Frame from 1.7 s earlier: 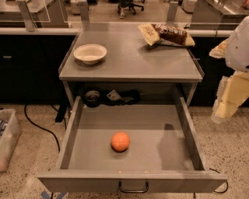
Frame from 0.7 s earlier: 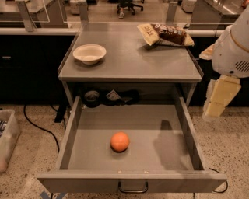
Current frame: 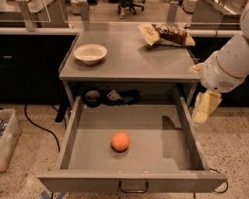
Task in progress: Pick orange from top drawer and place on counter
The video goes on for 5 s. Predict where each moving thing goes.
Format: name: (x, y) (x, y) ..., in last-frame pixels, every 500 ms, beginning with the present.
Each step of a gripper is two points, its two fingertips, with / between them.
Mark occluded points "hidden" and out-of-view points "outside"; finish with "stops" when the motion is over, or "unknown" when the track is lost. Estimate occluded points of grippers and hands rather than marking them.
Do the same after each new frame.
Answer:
robot gripper: (196, 124)/(190, 70) (186, 130)/(180, 81) (175, 144)/(170, 96) (165, 157)/(161, 107) (153, 159)/(146, 110) (136, 167)/(128, 119) (128, 167)/(118, 120) (125, 163)/(115, 118) (125, 159)/(115, 117) (123, 160)/(113, 121) (121, 161)/(112, 126)

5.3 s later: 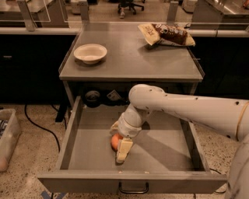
orange: (120, 141) (120, 143) (120, 143) (121, 141) (122, 137) (125, 124) (129, 104) (132, 81) (134, 65) (134, 55) (135, 56)
robot gripper: (119, 162)/(111, 129) (117, 156)/(111, 136) (117, 155)/(110, 136) (116, 154)/(111, 135) (116, 151)/(112, 129) (120, 139)/(113, 116) (123, 120)/(116, 95) (127, 96)/(119, 72) (130, 78)/(121, 56) (131, 70)/(121, 48) (132, 70)/(122, 48)

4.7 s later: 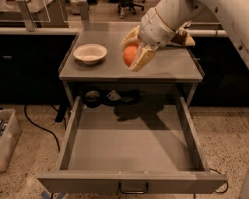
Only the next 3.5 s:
orange: (135, 55) (135, 56) (136, 55) (136, 52) (138, 54) (137, 59) stops
robot gripper: (131, 70)/(121, 48) (132, 70)/(123, 48) (133, 67)/(124, 47) (133, 63)/(125, 46) (133, 65)/(127, 47) (133, 69)/(128, 52) stops

